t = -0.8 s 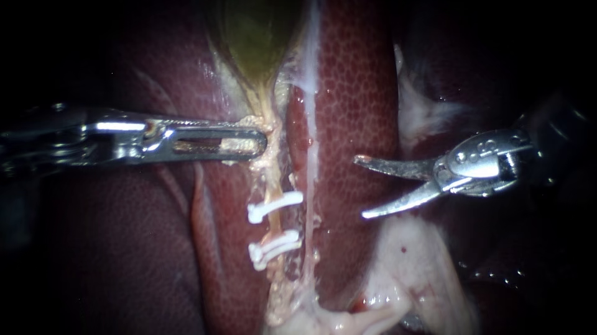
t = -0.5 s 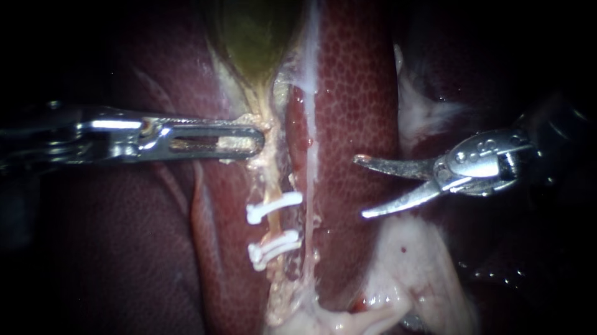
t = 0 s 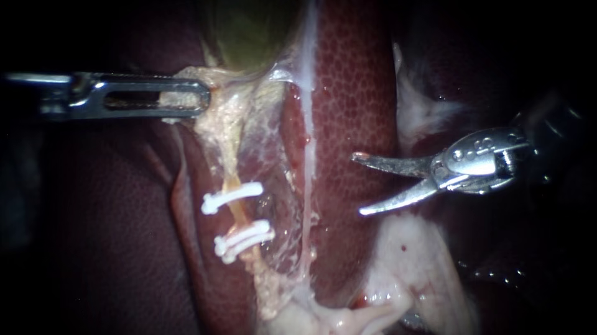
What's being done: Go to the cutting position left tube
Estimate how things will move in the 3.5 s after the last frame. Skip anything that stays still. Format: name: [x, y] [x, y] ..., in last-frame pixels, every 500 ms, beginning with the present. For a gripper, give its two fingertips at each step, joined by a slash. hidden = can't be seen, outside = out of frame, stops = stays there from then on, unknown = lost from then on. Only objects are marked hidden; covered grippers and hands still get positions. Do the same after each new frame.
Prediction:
right gripper: [352, 156]/[360, 212] [349, 155]/[356, 211] [294, 172]/[298, 227] [268, 187]/[269, 237] [249, 200]/[247, 246] [230, 213]/[225, 255] [204, 214]/[204, 256] [187, 216]/[189, 257]

